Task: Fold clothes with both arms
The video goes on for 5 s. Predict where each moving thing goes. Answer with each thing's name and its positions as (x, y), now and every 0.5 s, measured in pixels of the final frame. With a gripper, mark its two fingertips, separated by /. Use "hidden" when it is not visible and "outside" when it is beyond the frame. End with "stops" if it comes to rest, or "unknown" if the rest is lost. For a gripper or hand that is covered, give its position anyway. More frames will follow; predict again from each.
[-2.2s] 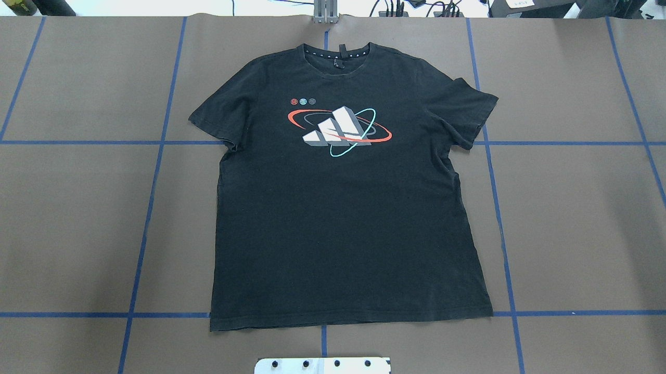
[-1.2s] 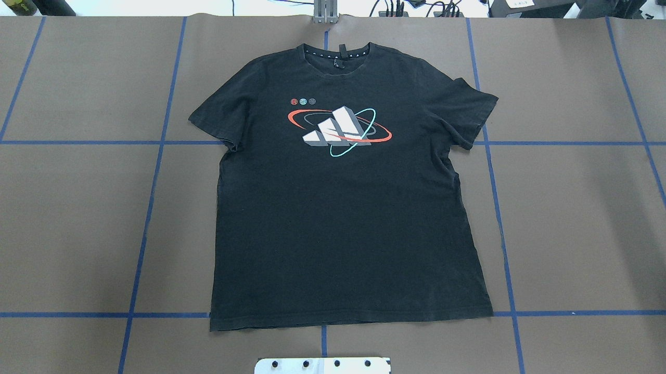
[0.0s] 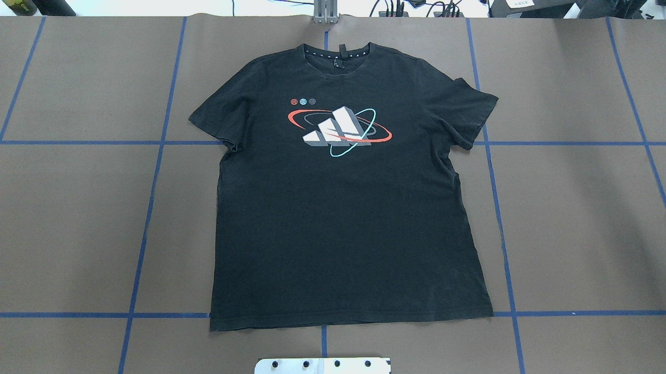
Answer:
robot's left gripper: outside outside/(30, 69) (5, 47)/(37, 73) (11, 50)/(43, 76) (15, 50)/(46, 76) stops
robot's right gripper: outside (595, 76)/(630, 74) (505, 83)/(537, 84) (487, 94)/(514, 94) (489, 102)/(505, 101) (487, 100)/(500, 99) (490, 95)/(490, 94) (470, 75)/(470, 75) (416, 71)/(417, 71) (379, 73)/(379, 73) (367, 75)/(373, 76)

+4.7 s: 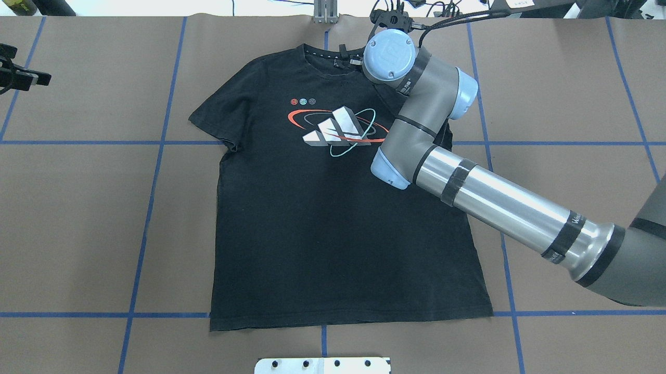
robot's left gripper: (17, 53)/(48, 79) (20, 51)/(51, 76) (77, 50)/(112, 62) (141, 80)/(177, 80) (170, 102)/(202, 96) (185, 112)/(209, 107) (191, 111)/(207, 108) (196, 108)/(199, 108) (201, 105)/(201, 104) (223, 90)/(224, 90) (251, 76)/(252, 76)
robot's right gripper: (373, 73)/(373, 73) (364, 72)/(378, 76) (379, 63)/(415, 67) (467, 65)/(506, 63) (572, 72)/(610, 64) (611, 76)/(647, 67) stops

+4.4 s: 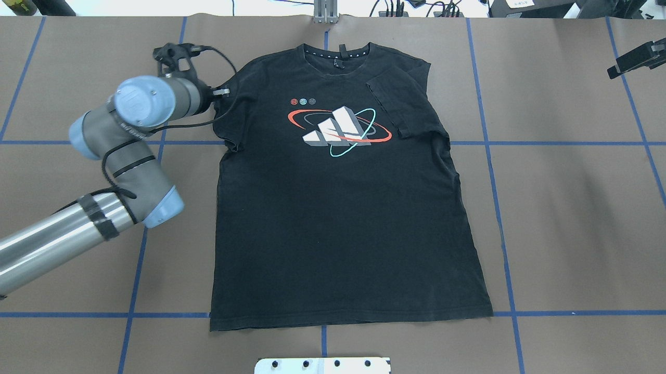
robot's left gripper: (218, 93)/(219, 93) (247, 77)/(248, 77) (269, 79)/(269, 79) (280, 82)/(284, 82) (255, 85)/(293, 87) (223, 107)/(264, 114) (194, 144)/(234, 152) (199, 215)/(239, 220) (195, 273)/(235, 277) (196, 311)/(234, 313) (206, 321)/(229, 322)
robot's right gripper: (611, 74)/(647, 65) (610, 74)/(647, 65) (610, 74)/(647, 65) (610, 73)/(647, 65) (600, 66)/(639, 61) (559, 92)/(600, 93) (537, 161)/(580, 166) (522, 222)/(564, 226) (500, 257)/(541, 260) (495, 264)/(536, 266) (493, 265)/(534, 267)

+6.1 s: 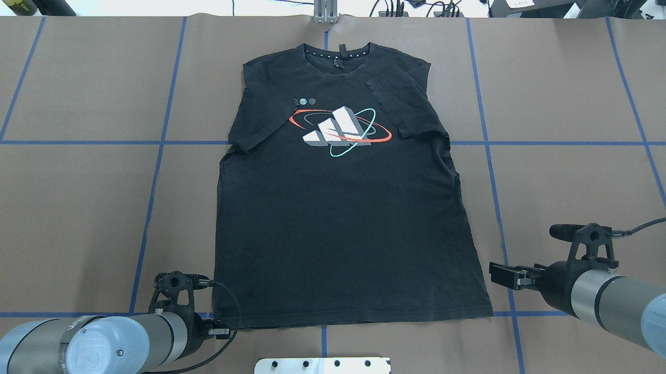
black printed T-shirt: (341, 195) (341, 195) (341, 195) (341, 195) (341, 195) (341, 195) (341, 195) (341, 191) (342, 184) (344, 204) (344, 252)
robot's left gripper: (216, 323)/(221, 324) (219, 322)/(220, 323) (219, 321)/(220, 321) (218, 321)/(219, 321) (218, 320)/(219, 320) (218, 320)/(219, 320) (218, 319)/(219, 319) (219, 297)/(220, 297) (218, 254)/(219, 254) (209, 292)/(210, 292) (199, 335)/(200, 335)
robot's right gripper: (491, 267)/(533, 268) (490, 269)/(532, 271) (480, 284)/(519, 286) (473, 295)/(502, 296) (476, 303)/(498, 303) (481, 307)/(493, 307) (484, 307)/(485, 307) (483, 280)/(484, 280) (491, 245)/(491, 245) (489, 326)/(489, 326) (498, 339)/(499, 339)

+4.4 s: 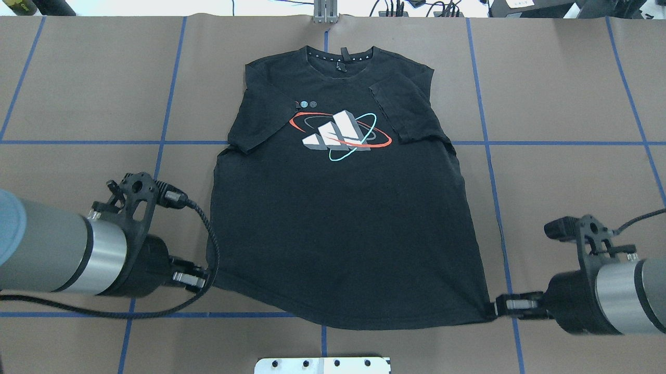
black printed T-shirt: (344, 195) (344, 249) (343, 212) (341, 192) (341, 182) (342, 176) (342, 172) (342, 166) stops
robot's left gripper: (212, 278)/(213, 278) (198, 339)/(199, 340) (217, 258)/(218, 258) (214, 170)/(215, 170) (224, 131)/(225, 131) (234, 103)/(235, 103) (237, 94)/(238, 94) (232, 93)/(232, 93) (230, 83)/(235, 83) (213, 88)/(248, 95) (190, 126)/(225, 134)
robot's right gripper: (487, 309)/(488, 309) (496, 352)/(497, 352) (499, 249)/(500, 250) (481, 166)/(481, 166) (469, 129)/(470, 129) (459, 109)/(460, 109) (466, 108)/(466, 108) (474, 109)/(475, 109) (467, 101)/(476, 101) (445, 92)/(483, 92) (443, 91)/(483, 91)

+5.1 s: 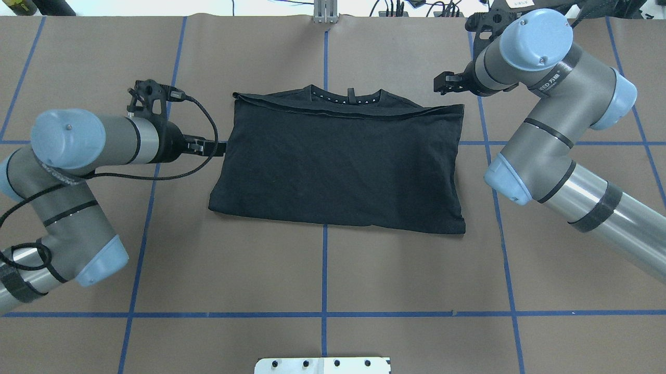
black printed T-shirt: (341, 162) (341, 162) (341, 162) (340, 162) (338, 162) (334, 162) (312, 144) (289, 127) (282, 122) stops
robot's left gripper: (191, 140)/(225, 148) (208, 187)/(240, 192) (209, 195)/(239, 200) (216, 196)/(239, 199) (230, 196)/(231, 196) (216, 183)/(217, 183) (187, 115)/(188, 116) (183, 56)/(184, 56) (169, 37)/(179, 41) (127, 35)/(160, 51) (123, 45)/(157, 57)
robot's right gripper: (443, 91)/(483, 91) (443, 91)/(482, 91) (443, 91)/(482, 91) (442, 91)/(482, 90) (442, 91)/(482, 90) (441, 91)/(481, 91) (439, 93)/(478, 93) (434, 96)/(474, 96) (427, 98)/(466, 99) (383, 92)/(418, 99) (349, 95)/(379, 104)

